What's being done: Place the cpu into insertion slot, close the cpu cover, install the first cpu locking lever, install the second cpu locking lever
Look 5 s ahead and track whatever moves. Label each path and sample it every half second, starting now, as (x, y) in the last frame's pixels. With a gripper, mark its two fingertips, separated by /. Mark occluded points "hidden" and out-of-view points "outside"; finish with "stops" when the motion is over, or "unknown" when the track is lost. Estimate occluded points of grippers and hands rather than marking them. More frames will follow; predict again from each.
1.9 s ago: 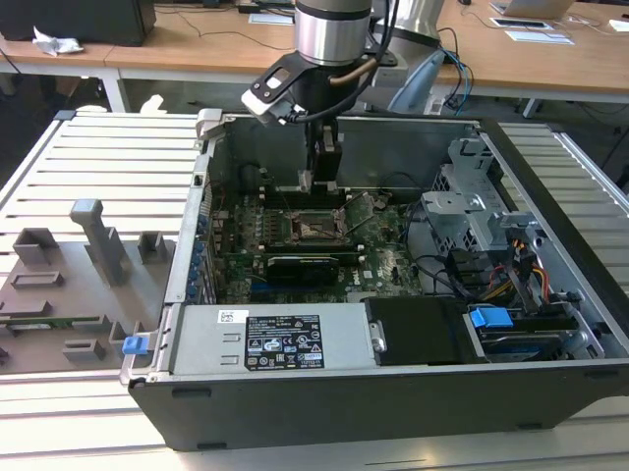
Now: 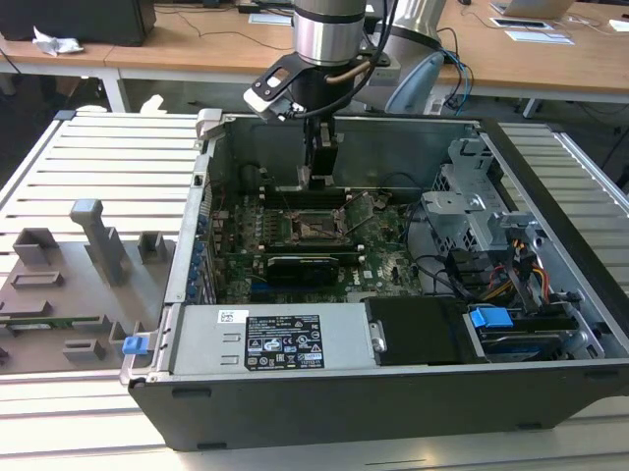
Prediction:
square CPU chip: (316, 184) (316, 185) (316, 187) (316, 189) (316, 191) (316, 192) (316, 194) (316, 196) (316, 198) (316, 200) (316, 204)
gripper: (315, 189)/(312, 170) (315, 191)/(311, 172) (315, 192)/(311, 173) (314, 195)/(311, 176) (314, 197)/(311, 177) (314, 199)/(311, 179) (314, 200)/(311, 181) (314, 202)/(311, 183) (314, 204)/(311, 185) (315, 206)/(311, 187) (315, 210)/(312, 190)

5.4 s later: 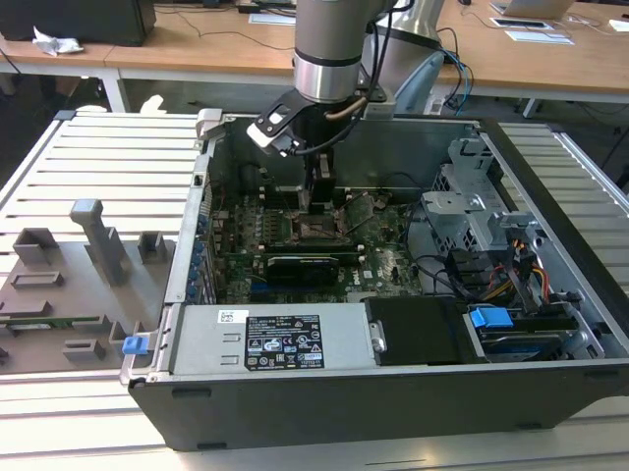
square CPU chip: (316, 207) (317, 210) (319, 214) (319, 217) (319, 221) stops
gripper: (315, 213)/(312, 193) (317, 216)/(314, 196) (319, 221)/(315, 201) (319, 226)/(315, 206) (319, 231)/(315, 211) (318, 234)/(315, 214) stops

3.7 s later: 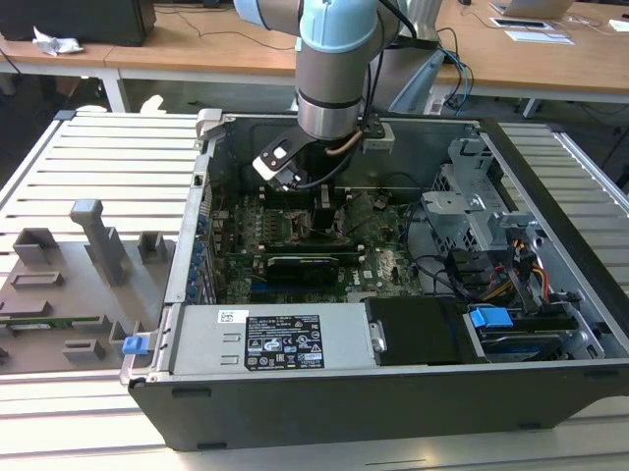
gripper: (317, 237)/(315, 217) (317, 238)/(314, 218) (316, 238)/(313, 218) (315, 238)/(313, 218) (316, 239)/(313, 216) (315, 232)/(313, 213) (308, 225)/(307, 223) (308, 228)/(308, 227) (319, 226)/(319, 226) (321, 210)/(321, 210) (322, 202)/(322, 202)

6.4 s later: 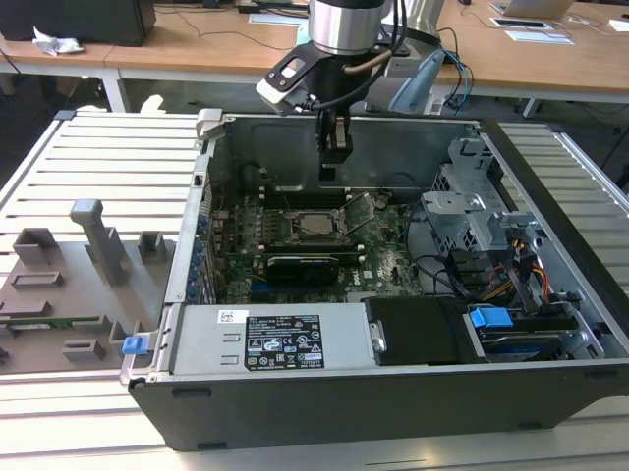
gripper: (325, 179)/(325, 179) (325, 179)/(325, 179) (325, 179)/(325, 179) (328, 179)/(328, 179) (337, 179)/(337, 179) (351, 179)/(351, 179) (371, 179)/(371, 179) (379, 179)/(379, 179) (383, 179)/(383, 179) (382, 184)/(382, 183) (381, 185)/(381, 185)

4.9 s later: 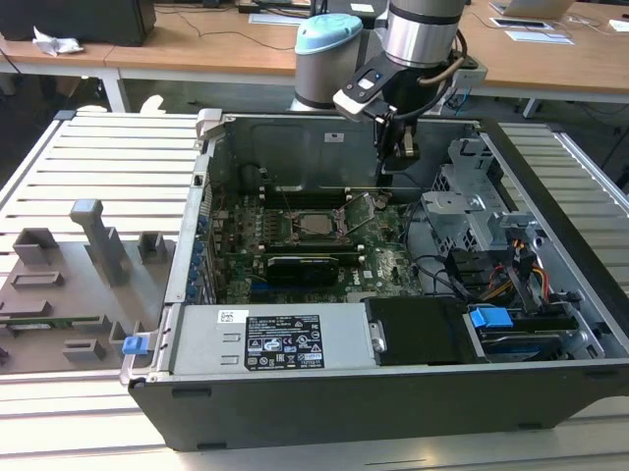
gripper: (381, 185)/(381, 185) (381, 187)/(381, 187) (380, 190)/(380, 189) (380, 191)/(380, 191) (379, 194)/(379, 193) (380, 197)/(380, 197) (394, 198)/(394, 198) (393, 203)/(393, 203) (392, 207)/(392, 207) (387, 207)/(387, 207) (386, 207)/(386, 207)

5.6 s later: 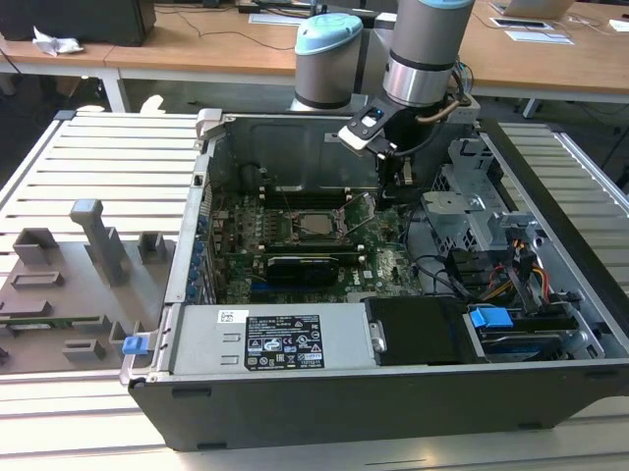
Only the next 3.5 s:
gripper: (383, 207)/(383, 207) (378, 207)/(378, 207) (375, 207)/(375, 207) (372, 207)/(372, 207) (370, 207)/(370, 207) (367, 207)/(367, 207) stops

